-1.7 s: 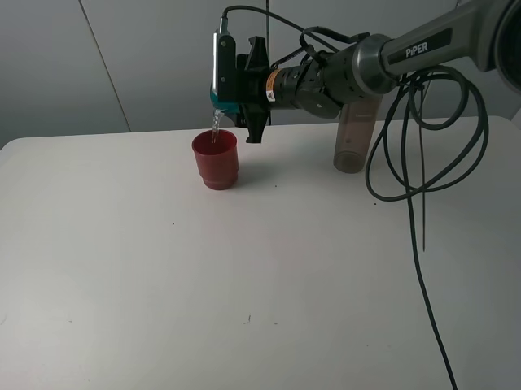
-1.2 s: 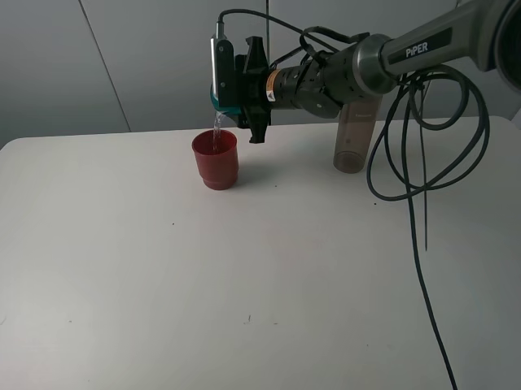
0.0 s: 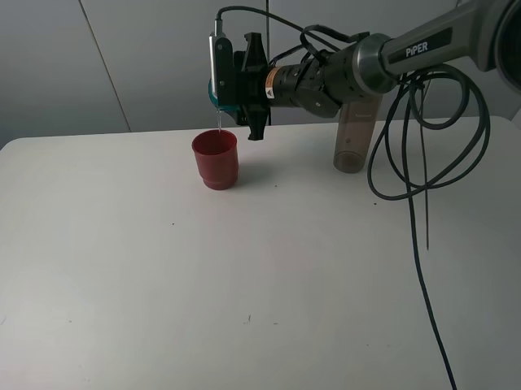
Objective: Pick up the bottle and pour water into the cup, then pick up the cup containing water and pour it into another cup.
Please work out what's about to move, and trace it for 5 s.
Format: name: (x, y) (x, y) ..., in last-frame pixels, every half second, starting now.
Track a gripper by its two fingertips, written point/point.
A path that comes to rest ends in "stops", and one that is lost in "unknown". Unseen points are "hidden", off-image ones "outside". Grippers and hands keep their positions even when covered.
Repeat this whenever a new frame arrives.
teal translucent cup: (237, 88) (234, 80) (232, 76) (231, 75) (230, 73) (229, 71) (229, 71) (226, 75) (230, 68) (243, 38) (278, 53)
black robot gripper: (229, 110)/(225, 66) (229, 104)/(223, 60) (230, 100)/(220, 56) (231, 98)/(218, 56) (233, 95)/(216, 54) (234, 92)/(213, 54) (234, 92)/(213, 54) (220, 95)/(215, 53) (212, 84)/(230, 47) (213, 44)/(254, 20) (243, 55)/(293, 36)

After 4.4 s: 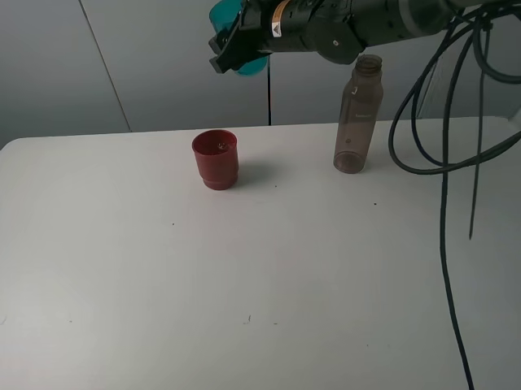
teal translucent cup: (239, 37) (272, 45) (325, 130) (347, 169) (339, 189) (337, 191) (335, 193) stops
black robot gripper: (210, 43)/(250, 19) (237, 48)/(287, 29) (287, 128)/(342, 108) (314, 167)/(360, 153) (308, 188)/(352, 176) (306, 195)/(352, 180) (303, 202)/(353, 183) (301, 209)/(353, 186) (344, 217)/(375, 202) (445, 201)/(474, 193) outside

